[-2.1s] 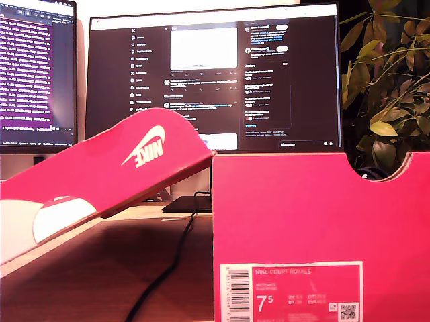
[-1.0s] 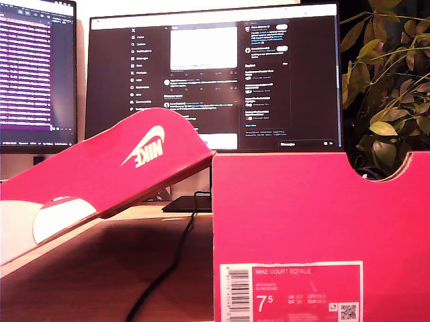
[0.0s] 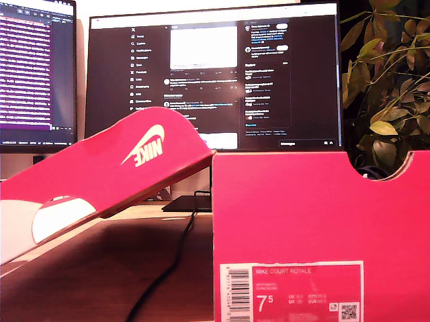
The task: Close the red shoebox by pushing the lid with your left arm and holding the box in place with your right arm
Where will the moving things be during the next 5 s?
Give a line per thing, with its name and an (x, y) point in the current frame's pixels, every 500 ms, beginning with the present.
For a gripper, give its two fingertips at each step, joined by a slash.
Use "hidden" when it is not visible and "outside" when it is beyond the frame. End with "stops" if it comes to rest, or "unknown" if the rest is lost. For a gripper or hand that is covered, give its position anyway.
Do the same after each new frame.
red Nike shoebox: (321, 237) (321, 237) (321, 237) (321, 237) (320, 235) (315, 232) (305, 233) (294, 236) (288, 237) stops
red hinged shoebox lid: (99, 177) (99, 177) (99, 177) (99, 177) (101, 170) (102, 134) (115, 100) (131, 68) (160, 54) (227, 64) (267, 97)
right gripper: outside outside outside outside (420, 196)/(427, 198) (420, 196)/(427, 198) (409, 195)/(416, 197) (395, 193)/(403, 195) (379, 182)/(387, 185) (359, 149)/(365, 153) (343, 135)/(349, 138)

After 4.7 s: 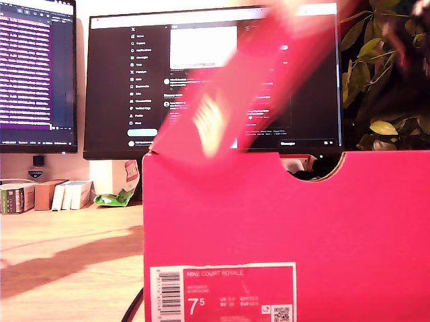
red hinged shoebox lid: (261, 72) (272, 113) (283, 153) (292, 185) stops
left gripper: outside outside outside (132, 6)/(134, 1) outside (34, 19)/(34, 14) outside outside outside outside outside
right gripper: (350, 131)/(355, 135) (339, 137)/(345, 140) (327, 143)/(334, 145) (327, 135)/(334, 136) (359, 82)/(365, 85) outside outside outside outside outside outside

